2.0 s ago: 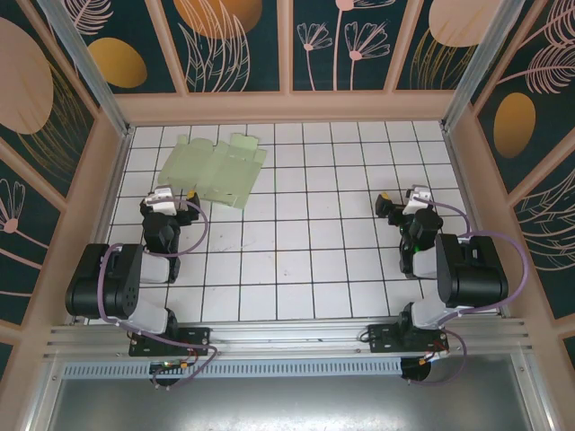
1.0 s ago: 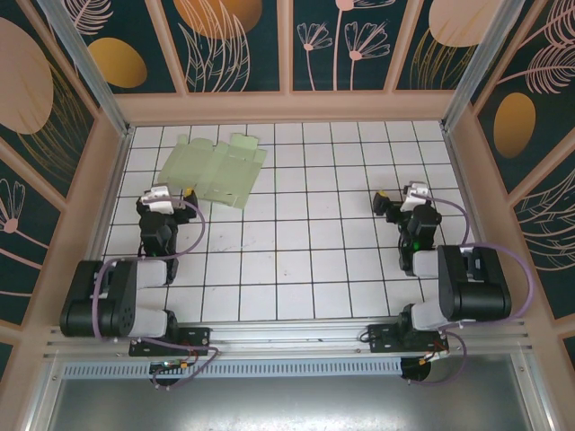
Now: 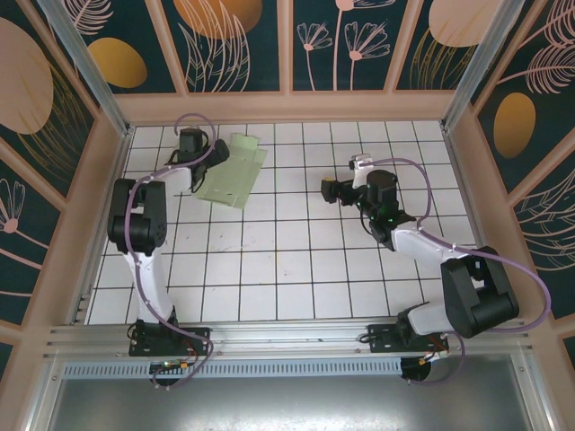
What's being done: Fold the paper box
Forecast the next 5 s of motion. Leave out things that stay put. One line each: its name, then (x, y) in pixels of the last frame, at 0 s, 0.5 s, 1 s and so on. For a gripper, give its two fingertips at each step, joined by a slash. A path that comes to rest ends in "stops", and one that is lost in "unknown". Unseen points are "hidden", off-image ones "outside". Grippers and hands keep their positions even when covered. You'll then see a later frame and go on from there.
light green paper box: (214, 170) (230, 171) (263, 186) (275, 192) (276, 192) (279, 196) (282, 202) (283, 208) (284, 212) stops
robot's left gripper: (197, 159)/(220, 148) (224, 166)/(243, 160) (259, 176)/(277, 176) (256, 167)/(279, 169) (216, 199)/(242, 193) (216, 203)/(242, 196) (225, 188)/(252, 184) (241, 189)/(264, 187) (259, 199)/(268, 198) (253, 207)/(259, 204) (252, 207)/(257, 203)
robot's right gripper: (326, 179)/(354, 173) (326, 180)/(354, 175) (342, 175)/(367, 179) (342, 168)/(364, 172) (316, 167)/(328, 168) (315, 169)/(315, 169) (312, 173)/(312, 173) (317, 170)/(334, 166) (338, 194)/(354, 203) (325, 206)/(332, 215) (320, 216)/(327, 224)

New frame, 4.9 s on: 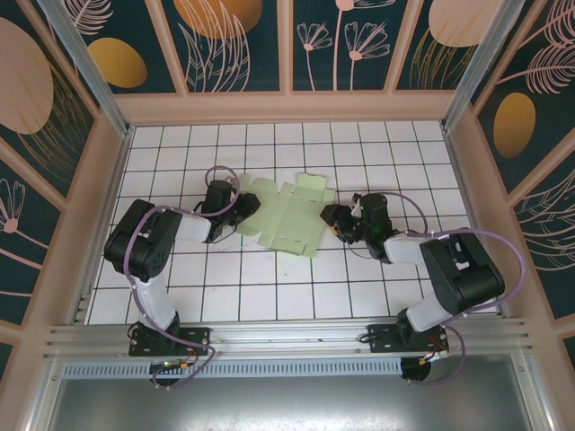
light green paper box: (284, 214) (282, 214) (284, 211) (302, 207) (312, 203) (311, 203) (314, 201) (315, 200) stops
robot's left gripper: (252, 207)/(258, 203) (252, 207)/(257, 202) (247, 210)/(261, 200) (243, 213)/(266, 204) (269, 215)/(284, 209) stops
robot's right gripper: (321, 213)/(327, 222) (322, 220)/(326, 226) (328, 219)/(328, 219) (349, 203)/(349, 203) (348, 196)/(348, 196) (340, 202)/(340, 202) (343, 200)/(343, 200) (344, 195)/(344, 195) (336, 195)/(348, 192) (357, 192)/(372, 192) (355, 203)/(359, 203)

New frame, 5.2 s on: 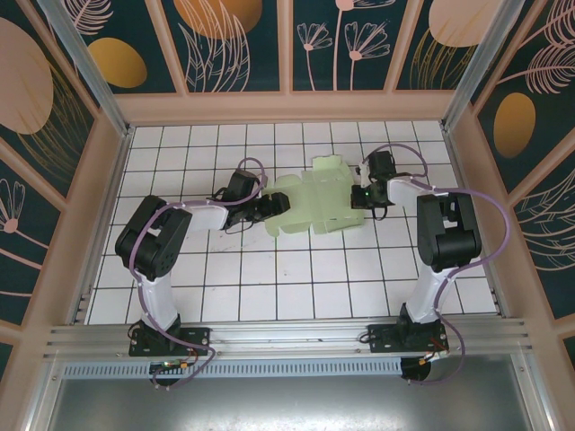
light green paper box: (318, 198) (317, 187) (310, 190) (303, 194) (299, 194) (298, 189) (297, 184) (295, 183) (293, 184) (292, 185) (297, 177)
robot's left gripper: (271, 212)/(288, 206) (266, 198)/(289, 192) (274, 141)/(297, 150) (274, 152)/(284, 163) (281, 168)/(284, 170) (282, 175)/(282, 175) (283, 164)/(284, 164) (283, 166)/(283, 167) (285, 167)/(286, 168) (283, 172)/(284, 174) (282, 170)/(292, 180)
robot's right gripper: (355, 202)/(355, 202) (358, 189)/(358, 189) (354, 182)/(354, 182) (345, 187)/(345, 187) (342, 189)/(342, 189) (341, 190)/(341, 190) (341, 181)/(342, 181) (335, 182)/(335, 182) (334, 183)/(335, 183) (333, 184)/(333, 184) (334, 178)/(334, 178)

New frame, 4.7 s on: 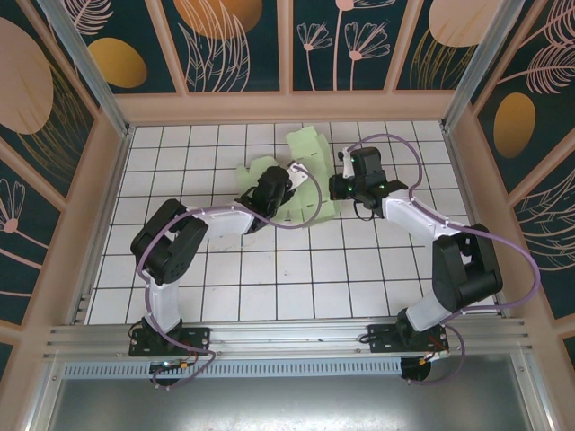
light green paper box: (294, 181) (299, 175) (290, 195) (286, 201) (282, 206) (282, 202) (283, 200) (283, 199) (289, 197) stops
robot's left gripper: (282, 171)/(284, 174) (276, 153)/(291, 165) (274, 116)/(302, 127) (288, 126)/(311, 129) (294, 142)/(313, 142) (298, 151)/(311, 149) (302, 156)/(310, 154) (301, 160)/(311, 156) (282, 155)/(308, 149) (229, 149)/(257, 139) (217, 155)/(242, 142)
robot's right gripper: (332, 184)/(332, 184) (337, 177)/(337, 177) (331, 185)/(331, 185) (322, 191)/(322, 190) (321, 189)/(321, 189) (323, 185)/(324, 185) (323, 183)/(323, 183) (323, 184)/(323, 183) (328, 182)/(328, 182) (333, 180)/(334, 180) (327, 174)/(327, 174)

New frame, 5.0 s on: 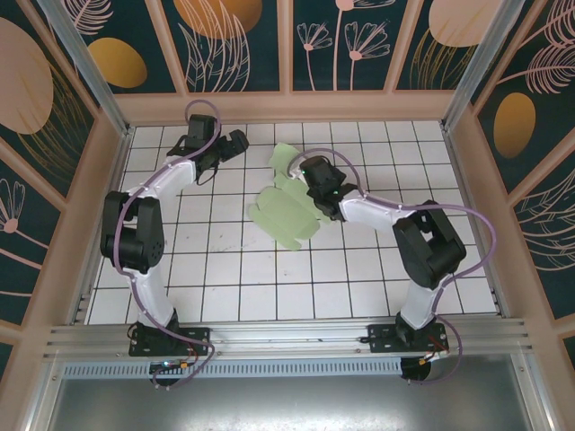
light green paper box: (292, 198) (292, 207) (291, 207) (290, 208) (288, 208) (295, 234) (295, 224) (295, 219) stops
robot's left gripper: (217, 155)/(242, 142) (221, 161)/(245, 148) (223, 163)/(246, 151) (221, 170)/(244, 157) (220, 169)/(242, 156) (221, 169)/(243, 156) (221, 172)/(243, 159) (221, 174)/(243, 160) (219, 170)/(240, 157) (228, 174)/(244, 165) (251, 179)/(262, 175)
robot's right gripper: (327, 174)/(327, 174) (318, 176)/(318, 176) (311, 173)/(311, 173) (304, 178)/(304, 178) (303, 174)/(303, 174) (312, 193)/(312, 193) stops

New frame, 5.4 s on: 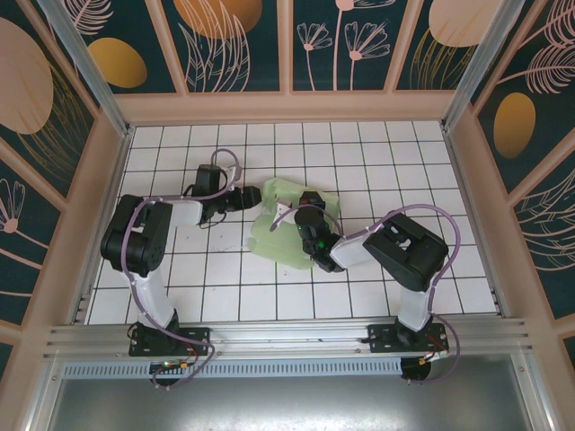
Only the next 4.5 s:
light green paper box: (294, 222) (294, 222) (291, 220) (289, 219) (288, 218) (287, 217) (286, 216) stops
robot's left gripper: (249, 199)/(261, 196) (255, 199)/(266, 198) (254, 198)/(265, 198) (255, 200)/(265, 199) (258, 198)/(267, 197) (261, 198)/(268, 197) (264, 195)/(270, 195) (265, 195)/(268, 195) (259, 193)/(263, 194) (259, 191)/(264, 192)
robot's right gripper: (310, 191)/(310, 191) (309, 190)/(309, 190) (306, 190)/(306, 189) (306, 188)/(306, 188) (303, 191)/(303, 190) (300, 190)/(300, 190) (299, 190)/(299, 190) (299, 190)/(299, 190) (297, 190)/(297, 190) (294, 190)/(294, 190)

